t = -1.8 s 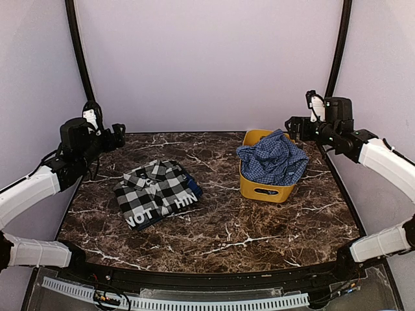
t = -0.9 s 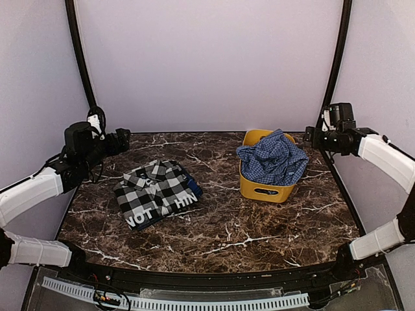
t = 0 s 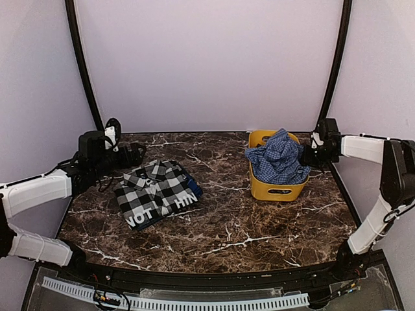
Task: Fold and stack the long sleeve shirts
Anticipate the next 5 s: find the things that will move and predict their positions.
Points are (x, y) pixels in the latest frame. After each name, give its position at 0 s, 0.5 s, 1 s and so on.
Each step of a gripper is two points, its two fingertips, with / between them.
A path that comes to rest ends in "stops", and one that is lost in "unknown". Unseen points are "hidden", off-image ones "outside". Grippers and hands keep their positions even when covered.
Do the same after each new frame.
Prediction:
blue checked shirt: (278, 159) (282, 159) (286, 159) (289, 159) (289, 158) (289, 158) (290, 158) (290, 158) (291, 157) (259, 128) (219, 159)
yellow basket: (278, 167) (282, 166) (286, 166) stops
folded shirt stack with black-and-white plaid top: (156, 193) (156, 192) (155, 191) (151, 185) (142, 172) (141, 170) (139, 168) (135, 165) (126, 162) stops
robot's left gripper: (125, 152)/(146, 148) (145, 198)/(168, 203) (141, 204)/(165, 215) (133, 192)/(154, 209) (111, 179)/(129, 195) (114, 174)/(137, 186) (148, 174)/(170, 180) (143, 171)/(165, 177) (142, 167)/(164, 171) (144, 132)/(163, 132) (147, 141)/(164, 145)
robot's right gripper: (301, 161)/(307, 163) (304, 154)/(320, 160) (297, 151)/(315, 156) (296, 148)/(313, 154) (295, 148)/(311, 153) (297, 141)/(314, 147) (298, 135)/(317, 140) (289, 139)/(308, 142) (287, 157)/(300, 157) (274, 73)/(275, 73) (224, 123)/(236, 121)

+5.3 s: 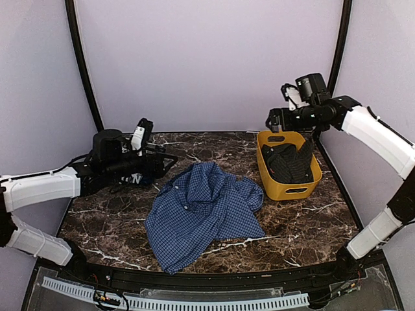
blue checked shirt: (200, 211) (200, 211) (200, 211) (200, 211) (200, 210) (199, 206) (207, 195) (230, 185) (253, 181) (253, 181) (231, 168)
yellow basket: (289, 166) (292, 166) (305, 159) (319, 150) stops
dark striped shirt: (290, 163) (294, 162) (308, 156) (320, 147) stops
robot's left gripper: (159, 153)/(177, 159) (180, 179)/(199, 190) (182, 179)/(201, 189) (186, 177)/(205, 189) (209, 179)/(209, 179) (196, 133)/(197, 133) (190, 135)/(190, 135) (212, 135)/(220, 138) (182, 168)/(199, 174) (189, 193)/(192, 194) (172, 152)/(172, 152)
robot's right gripper: (267, 124)/(291, 123) (310, 162)/(326, 163) (332, 160)/(332, 160) (334, 143)/(351, 147) (279, 136)/(299, 135) (221, 182)/(236, 173) (216, 170)/(217, 169) (294, 114)/(297, 114) (263, 162)/(284, 157) (249, 214)/(268, 204) (266, 206)/(266, 206)

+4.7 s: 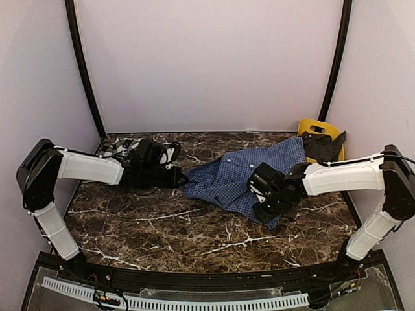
blue checked shirt: (252, 181) (221, 161) (205, 138) (210, 156) (215, 175) (221, 194) (221, 194) (223, 197) (220, 208) (217, 214) (217, 214)
robot's left gripper: (187, 180)/(187, 180) (161, 126)/(162, 126) (157, 73)/(157, 72) (175, 166)/(176, 166) (172, 177)/(179, 183) (180, 157)/(199, 158) (186, 174)/(186, 174) (179, 158)/(179, 158) (165, 218)/(175, 229) (194, 210)/(206, 223) (196, 237)/(198, 240)
robot's right gripper: (257, 217)/(267, 212) (284, 141)/(284, 141) (293, 98)/(294, 98) (303, 135)/(303, 135) (317, 157)/(317, 157) (311, 168)/(311, 168) (307, 170)/(307, 170) (306, 169)/(306, 169) (304, 169)/(304, 169) (305, 163)/(306, 163) (308, 161)/(309, 161)

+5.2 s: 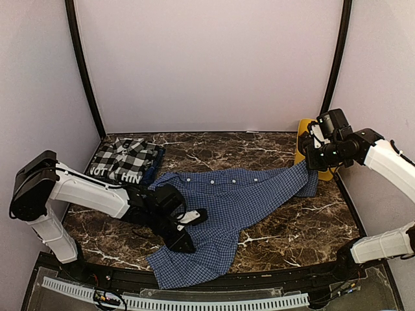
blue checked shirt: (217, 214) (217, 214) (217, 214) (217, 215) (216, 212) (219, 180) (215, 130) (222, 143) (218, 164) (209, 182) (209, 182)
robot's left gripper: (192, 249)/(194, 252) (201, 224)/(207, 232) (206, 223)/(217, 235) (200, 229)/(213, 246) (196, 237)/(197, 237) (165, 145)/(166, 145) (127, 70)/(128, 70) (87, 51)/(87, 51) (145, 74)/(146, 74) (156, 122)/(156, 122) (159, 112)/(164, 113)
robot's right gripper: (309, 161)/(309, 161) (307, 165)/(307, 165) (306, 164)/(306, 164) (306, 164)/(306, 164) (305, 167)/(305, 167) (307, 118)/(307, 118) (327, 58)/(327, 58) (350, 57)/(350, 57) (308, 103)/(308, 103) (271, 125)/(271, 125) (268, 122)/(272, 121)

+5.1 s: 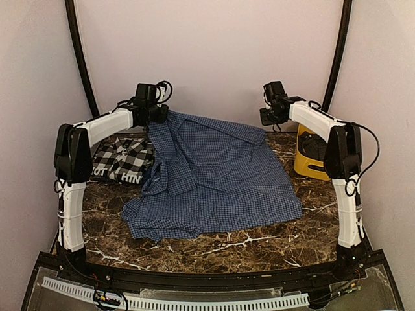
blue checked shirt: (209, 182) (209, 187) (209, 187) (218, 189) stops
robot's left gripper: (157, 109)/(165, 111) (141, 112)/(163, 113) (157, 157)/(178, 157) (162, 170)/(181, 173) (173, 167)/(173, 167) (149, 146)/(151, 146) (129, 158)/(145, 158) (148, 176)/(162, 173) (171, 179)/(184, 178) (177, 181)/(184, 180) (184, 171)/(184, 171)
robot's right gripper: (266, 119)/(275, 118) (261, 136)/(278, 134) (244, 178)/(259, 175) (258, 188)/(274, 186) (265, 191)/(281, 189) (266, 189)/(281, 186) (266, 184)/(282, 180) (251, 195)/(266, 190) (246, 197)/(261, 193) (246, 198)/(261, 194) (248, 201)/(263, 196)

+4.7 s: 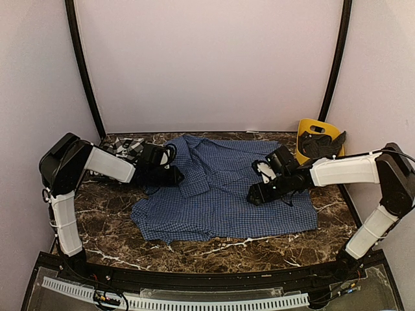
robot's left gripper: (180, 178)/(184, 178) (185, 157)/(186, 157) (178, 113)/(179, 113) (166, 149)/(179, 146) (151, 166)/(169, 164) (134, 221)/(152, 219) (136, 234)/(148, 233) (146, 227)/(146, 227) (133, 221)/(133, 221) (138, 233)/(139, 233) (148, 219)/(149, 219)
robot's right gripper: (247, 200)/(262, 195) (250, 200)/(265, 196) (257, 195)/(273, 191) (258, 196)/(275, 191) (254, 209)/(270, 205) (245, 233)/(261, 226) (243, 228)/(259, 221) (245, 224)/(262, 217) (253, 223)/(271, 215) (260, 223)/(278, 216) (272, 228)/(290, 221)

